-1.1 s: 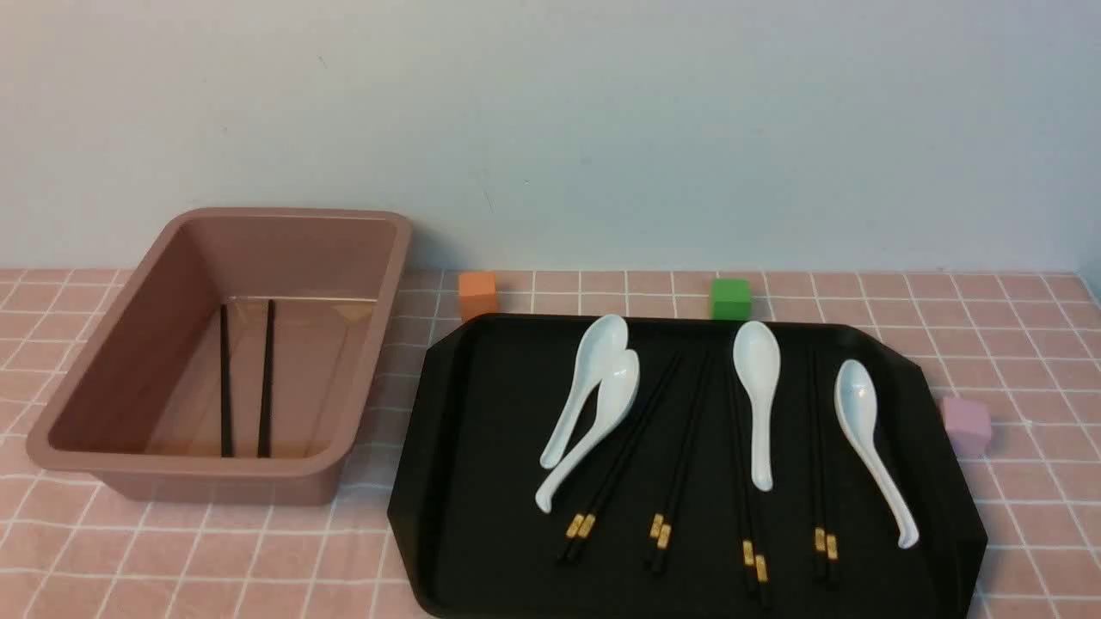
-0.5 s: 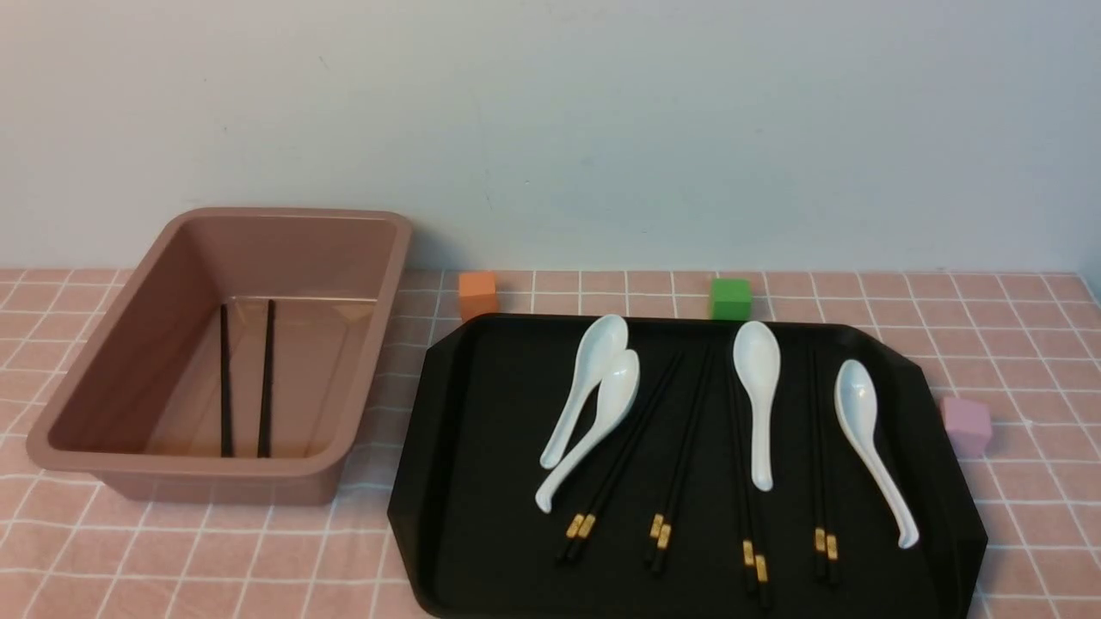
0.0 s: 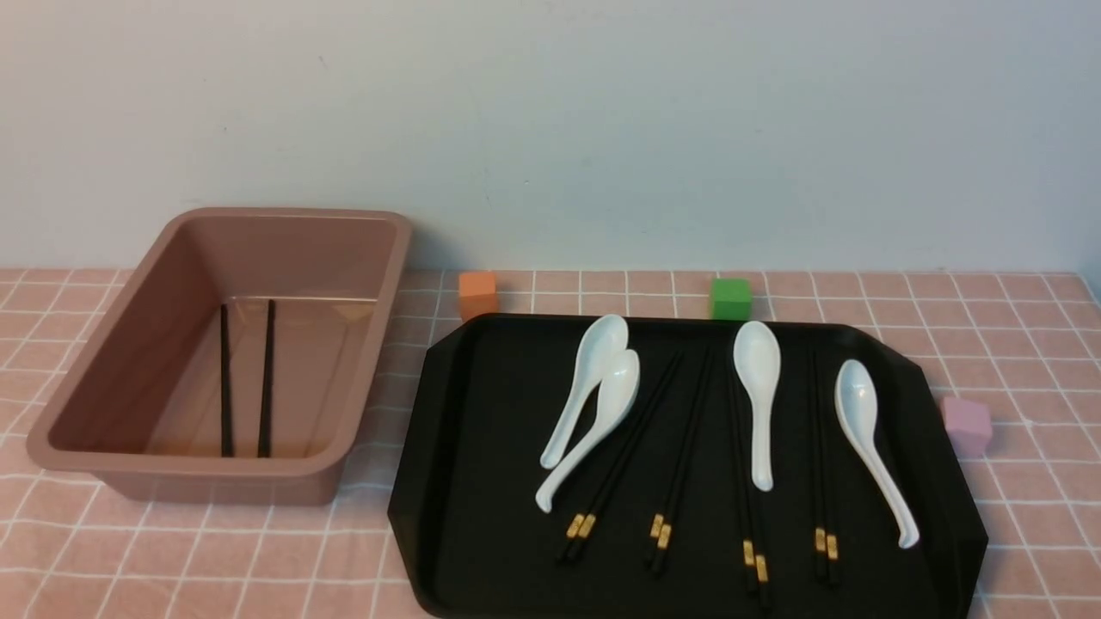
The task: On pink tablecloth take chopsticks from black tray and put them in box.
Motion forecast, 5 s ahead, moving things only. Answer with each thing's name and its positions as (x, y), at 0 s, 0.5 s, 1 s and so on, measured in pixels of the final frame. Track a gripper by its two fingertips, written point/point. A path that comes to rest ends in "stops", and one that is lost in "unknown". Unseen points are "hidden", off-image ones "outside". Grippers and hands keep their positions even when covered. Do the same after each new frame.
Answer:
pair of black chopsticks with gold bands: (621, 459) (621, 459) (621, 459) (621, 459) (621, 459) (621, 459) (619, 458) (613, 455) (529, 388) (410, 308) (361, 345)
robot's left gripper: outside outside (215, 487)/(215, 487) (533, 537)/(533, 537) (617, 515)/(619, 516) (572, 491)/(609, 510) (572, 497)/(608, 517) (576, 509)/(591, 516) (585, 455)/(603, 462) (295, 375)/(316, 377) (256, 378)/(275, 377)

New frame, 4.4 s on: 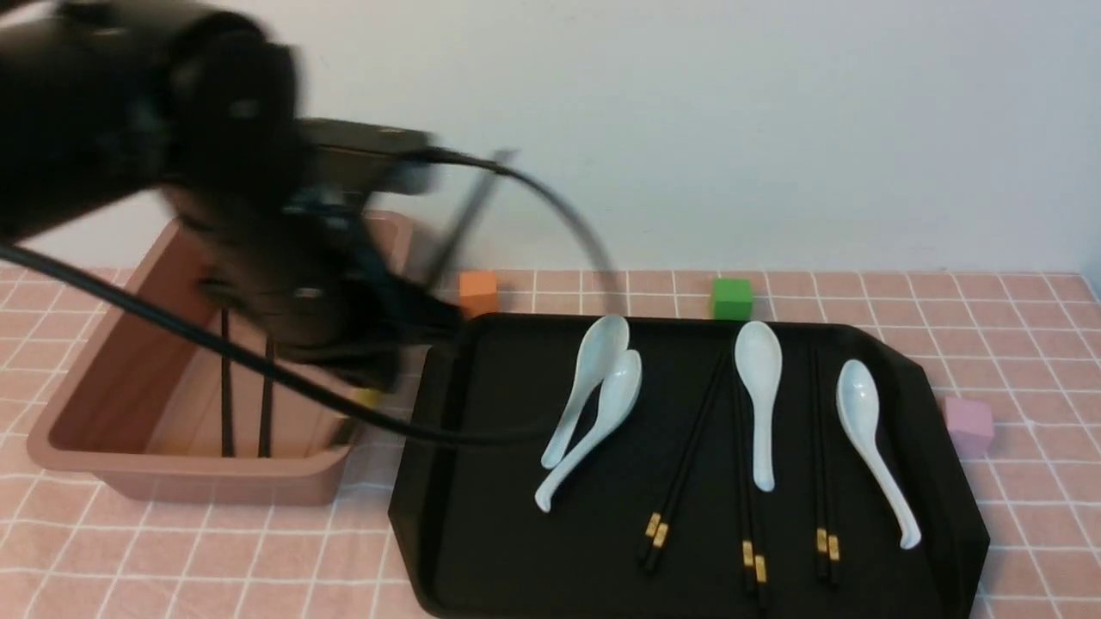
pair of black chopsticks with gold bands: (420, 301) (370, 338) (321, 374) (313, 382) stops
robot's left gripper: (374, 374)/(395, 378) (247, 368)/(266, 366) (258, 380)/(300, 377) (111, 188)/(119, 186) outside outside outside outside stops

